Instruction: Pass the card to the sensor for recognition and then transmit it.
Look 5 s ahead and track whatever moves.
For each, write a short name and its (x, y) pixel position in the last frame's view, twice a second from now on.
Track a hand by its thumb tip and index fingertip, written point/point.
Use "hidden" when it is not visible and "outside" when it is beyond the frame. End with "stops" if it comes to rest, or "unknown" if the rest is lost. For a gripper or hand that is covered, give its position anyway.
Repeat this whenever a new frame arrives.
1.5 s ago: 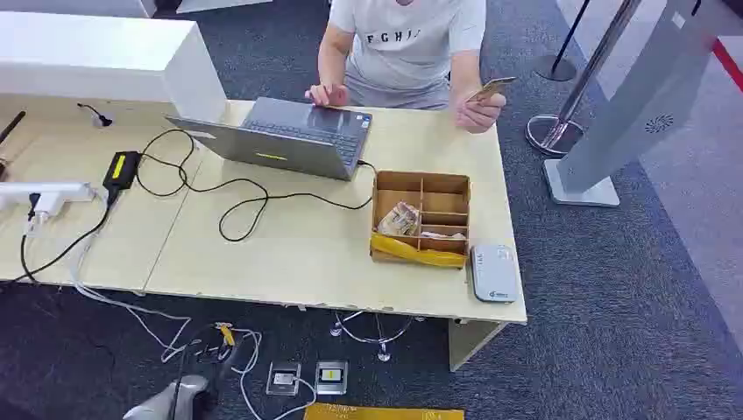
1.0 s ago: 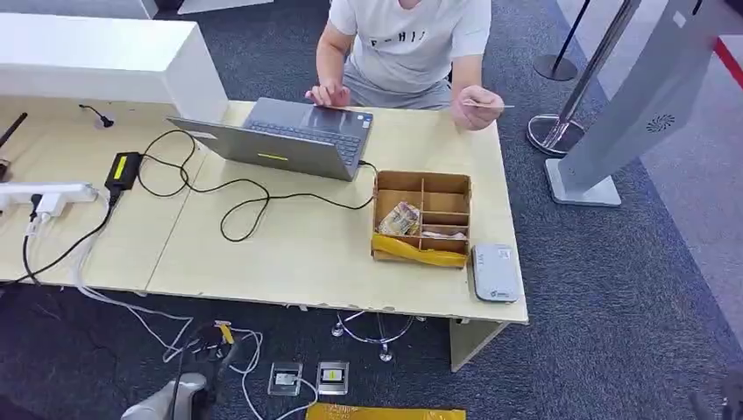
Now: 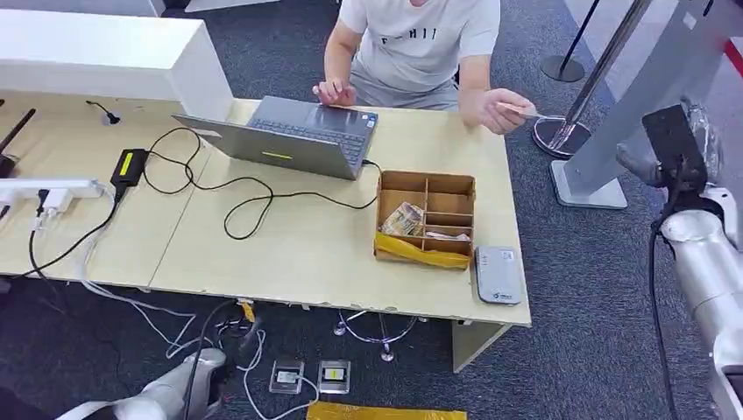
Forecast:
yellowish card: (519, 111) (509, 139) (499, 167) (509, 185) (518, 196) (524, 203) hidden hidden (491, 254) (493, 255) (512, 222)
human hand on the right: (511, 106)/(506, 113) (499, 131)/(502, 137) (488, 156)/(498, 162) (490, 171)/(504, 178) (504, 186)/(512, 194) (507, 159)/(511, 169) (463, 133)/(467, 142) (436, 130)/(438, 139) (432, 135)/(433, 145) (432, 136)/(433, 145) (441, 133)/(448, 143)
right robot hand: (620, 151)/(678, 102) (559, 172)/(602, 121) (497, 194)/(526, 140) (512, 210)/(536, 166) (523, 207)/(531, 189) (524, 207)/(525, 197) (521, 215)/(523, 206) (515, 230)/(518, 221) (505, 250)/(508, 240) (503, 259)/(507, 249) (523, 225)/(528, 215)

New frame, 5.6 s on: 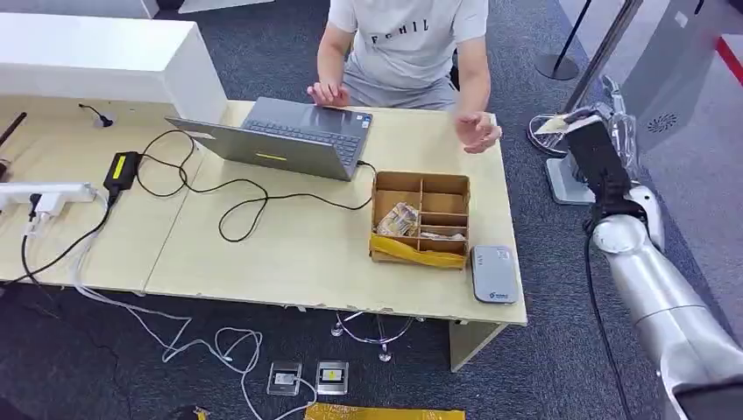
yellowish card: (554, 124) (490, 128) (479, 145) (468, 124) (449, 133) (430, 142) stops
human hand on the right: (468, 123)/(490, 136) (467, 109)/(481, 129) (469, 124)/(478, 139) (460, 111)/(460, 126) (438, 126)/(439, 139) (416, 142)/(418, 152) (413, 134)/(421, 155) (421, 135)/(430, 156) stops
right robot hand: (563, 129)/(568, 117) (498, 132)/(502, 119) (488, 149)/(492, 133) (489, 178)/(506, 125) (506, 207)/(524, 139) (524, 236)/(542, 152) (497, 247)/(519, 171) (474, 254)/(487, 197) (463, 262)/(477, 208) (446, 268)/(460, 209) (440, 265)/(454, 204)

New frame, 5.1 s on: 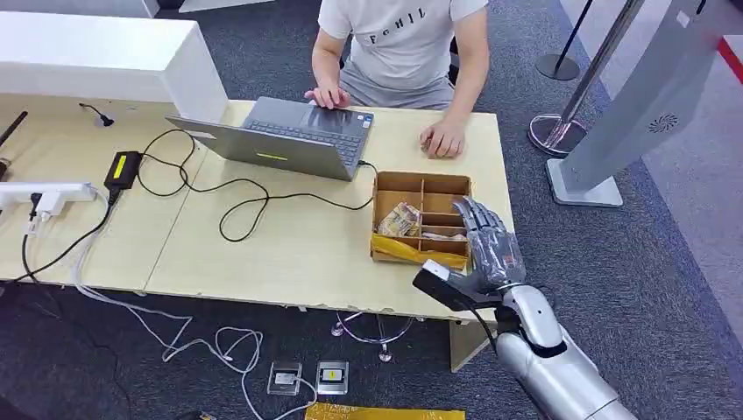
pale pink card: (442, 237) (442, 237) (442, 237) (442, 237) (442, 237) (442, 237) (442, 237) (442, 237) hidden hidden (446, 194)
right robot hand: (440, 265)/(454, 203) (429, 260)/(444, 200) (423, 259)/(438, 199) (423, 258)/(438, 198) (424, 259)/(440, 200) (424, 262)/(440, 205) (426, 266)/(440, 209) (433, 257)/(437, 221) (437, 249)/(438, 229) (441, 235)/(440, 224) (449, 194)/(445, 184)

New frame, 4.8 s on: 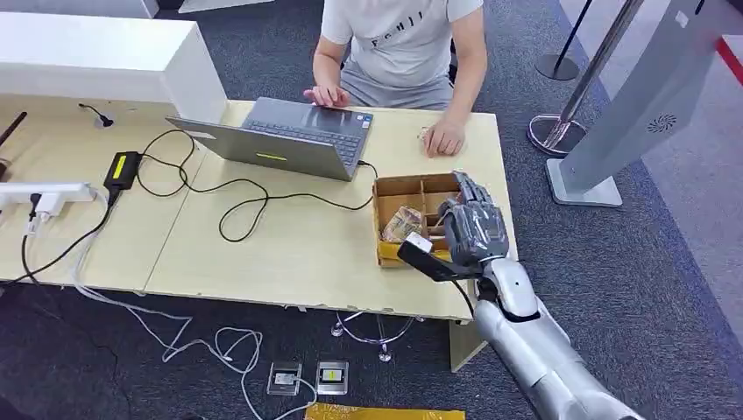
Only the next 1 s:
pale pink card: (445, 219) (449, 157) (441, 173)
human hand on the right: (426, 138)/(431, 154) (433, 124)/(434, 136) (432, 134)/(422, 152)
right robot hand: (443, 220)/(442, 210) (457, 155)/(449, 145) (450, 173)/(443, 163)

